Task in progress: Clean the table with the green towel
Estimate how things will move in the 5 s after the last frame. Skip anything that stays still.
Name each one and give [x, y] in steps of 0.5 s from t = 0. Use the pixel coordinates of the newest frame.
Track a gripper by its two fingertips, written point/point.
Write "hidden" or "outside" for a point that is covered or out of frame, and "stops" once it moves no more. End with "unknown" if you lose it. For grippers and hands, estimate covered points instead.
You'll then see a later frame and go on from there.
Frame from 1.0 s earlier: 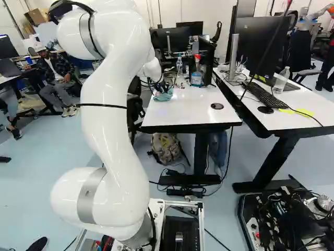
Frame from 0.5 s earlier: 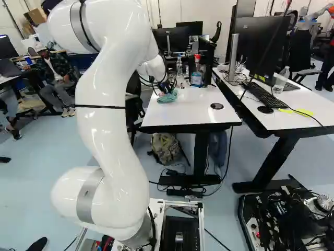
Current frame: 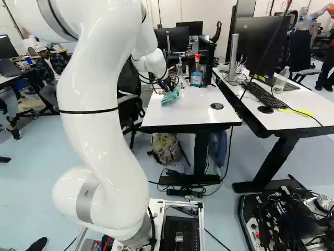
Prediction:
green towel: [171, 96] [174, 96] [178, 98] [184, 100] [188, 96] [194, 94] [202, 96] [211, 99] [216, 102] [216, 107] [216, 107]
robot's right gripper: [171, 97]/[173, 97] [174, 96]/[176, 96] [179, 98]/[182, 99] [184, 100]/[187, 101] [187, 96]/[190, 96] [195, 92]/[198, 93] [203, 92]/[207, 93] [212, 92]/[216, 93] [211, 91]/[225, 93] [207, 85]/[230, 89] [201, 86]/[225, 90]

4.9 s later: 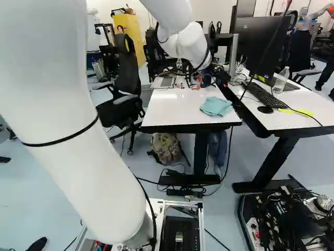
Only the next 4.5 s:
robot's right gripper: [203, 86]/[227, 90] [195, 88]/[218, 91] [187, 89]/[210, 92] [186, 89]/[209, 92] [183, 91]/[206, 94] [177, 94]/[199, 97] [167, 100]/[189, 102] [157, 106]/[179, 107] [150, 111]/[172, 112] [146, 114]/[168, 114]

